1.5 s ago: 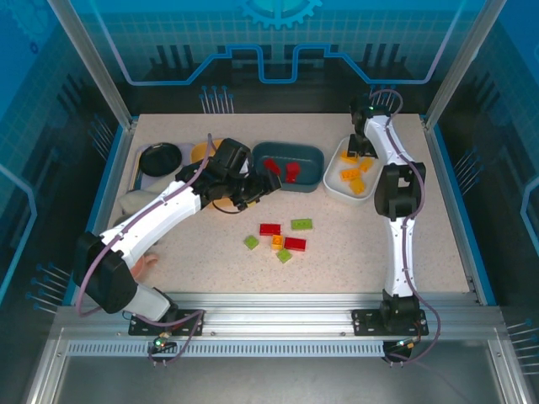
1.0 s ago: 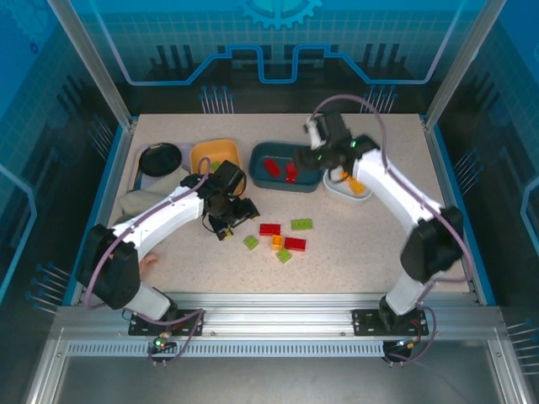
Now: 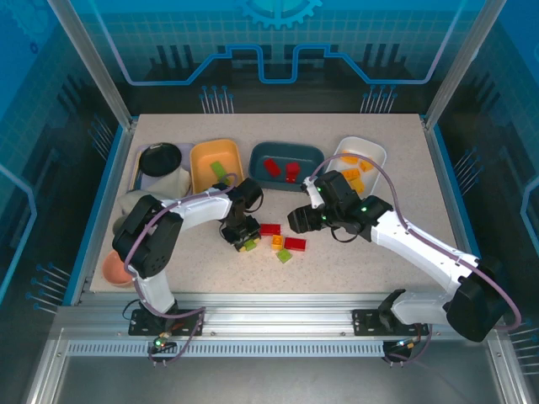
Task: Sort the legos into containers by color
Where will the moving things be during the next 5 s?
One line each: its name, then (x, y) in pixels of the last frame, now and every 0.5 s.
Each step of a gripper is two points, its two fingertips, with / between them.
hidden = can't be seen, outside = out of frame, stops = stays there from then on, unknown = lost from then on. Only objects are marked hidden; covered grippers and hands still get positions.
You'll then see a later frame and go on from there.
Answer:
small green brick: (249, 244) (239, 220) (229, 196) hidden (223, 181) (223, 181) hidden hidden hidden hidden (223, 181)
long red brick: (269, 229) (269, 229) (269, 229) (269, 229) (269, 229) (271, 229) (274, 214) (289, 182) (306, 163) (312, 167) (312, 167)
robot's left gripper: (246, 248)/(253, 244) (227, 199)/(235, 194) (206, 178)/(213, 175) (210, 172)/(231, 164) (250, 233)/(267, 216) (263, 240)/(272, 222) (266, 230)/(270, 223) (282, 172)/(288, 165) (299, 166)/(310, 159) (276, 165)/(293, 152) (206, 232)/(224, 213)
robot's right gripper: (292, 220)/(310, 214) (284, 209)/(301, 203) (277, 207)/(294, 203) (289, 213)/(307, 207) (296, 227)/(314, 218) (301, 234)/(318, 225) (304, 235)/(321, 226) (328, 195)/(348, 196) (335, 176)/(354, 185) (297, 205)/(319, 202) (271, 251)/(286, 231)

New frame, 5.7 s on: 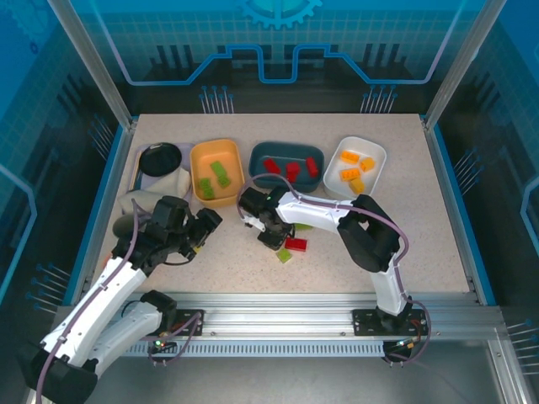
small green brick: (284, 255) (284, 255) (284, 255) (284, 255) (284, 255) hidden hidden hidden hidden (226, 160) (226, 160)
robot's left gripper: (203, 241)/(218, 222) (235, 217)/(255, 204) (269, 208)/(291, 202) (278, 230)/(302, 233) (277, 250)/(298, 262) (276, 257)/(289, 266) (274, 253)/(281, 257) (229, 190)/(237, 188) (223, 160)/(231, 155) (217, 162)/(235, 149) (232, 224)/(252, 213)
robot's right gripper: (275, 243)/(280, 236) (322, 176)/(330, 174) (333, 181)/(346, 183) (337, 167)/(357, 170) (333, 226)/(352, 229) (335, 232)/(353, 237) (326, 233)/(344, 236) (280, 226)/(298, 221) (254, 190)/(273, 186) (276, 208)/(297, 199) (291, 252)/(309, 236)

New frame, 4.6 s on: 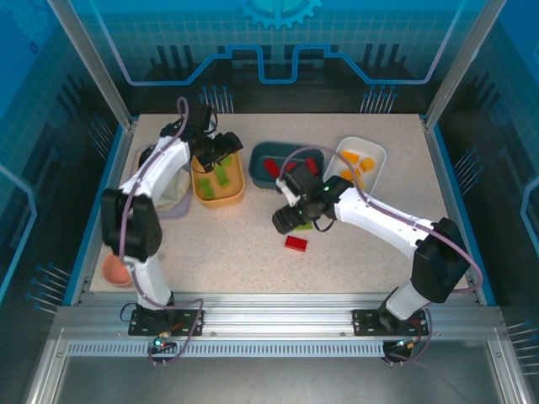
long red brick: (296, 243) (296, 243) (297, 243) hidden (307, 175) (307, 175) (307, 174) (307, 174) (307, 174) (307, 174) hidden
long green brick: (302, 224) hidden hidden (302, 224) (302, 224) (302, 224) (302, 224) (302, 224) (302, 224) (301, 225) (277, 206)
robot's left gripper: (220, 163)/(239, 151) (230, 231)/(250, 220) (226, 232)/(244, 219) (231, 203)/(249, 191) (238, 190)/(257, 178) (238, 190)/(257, 178) (243, 199)/(263, 189) (291, 217)/(312, 225) (294, 216)/(311, 230) (294, 221)/(303, 228) (276, 203)/(285, 206)
robot's right gripper: (281, 223)/(302, 212) (291, 254)/(308, 238) (295, 251)/(301, 245) (299, 180)/(306, 178) (302, 172)/(309, 171) (298, 176)/(313, 173) (299, 153)/(317, 151) (329, 224)/(352, 224) (342, 243)/(366, 246) (341, 244)/(364, 247) (330, 236)/(352, 237)

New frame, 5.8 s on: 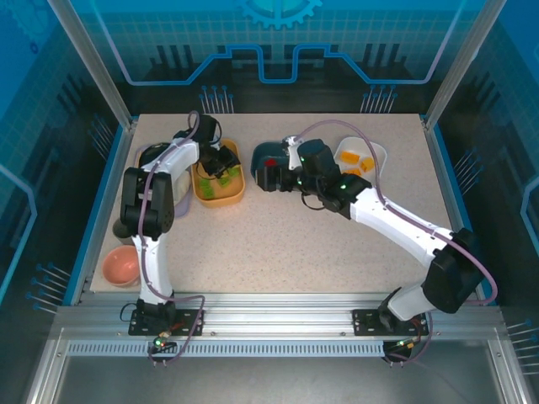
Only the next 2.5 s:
small green brick: (223, 181) (224, 180) (224, 180) (224, 180) (224, 174) (224, 170)
long green brick: (231, 169) (236, 179) (236, 179) (236, 179) (236, 174) (237, 170)
orange container: (217, 173) (219, 173) (219, 173) (219, 173) (220, 165) (221, 158)
robot's left gripper: (229, 173)/(236, 168) (223, 176)/(239, 165) (200, 187)/(225, 172) (167, 224)/(197, 215) (174, 198)/(201, 193) (171, 195)/(198, 191)
robot's right gripper: (260, 174)/(282, 169) (259, 170)/(282, 165) (327, 182)/(358, 182) (357, 214)/(389, 213) (353, 199)/(383, 197) (350, 192)/(379, 190)

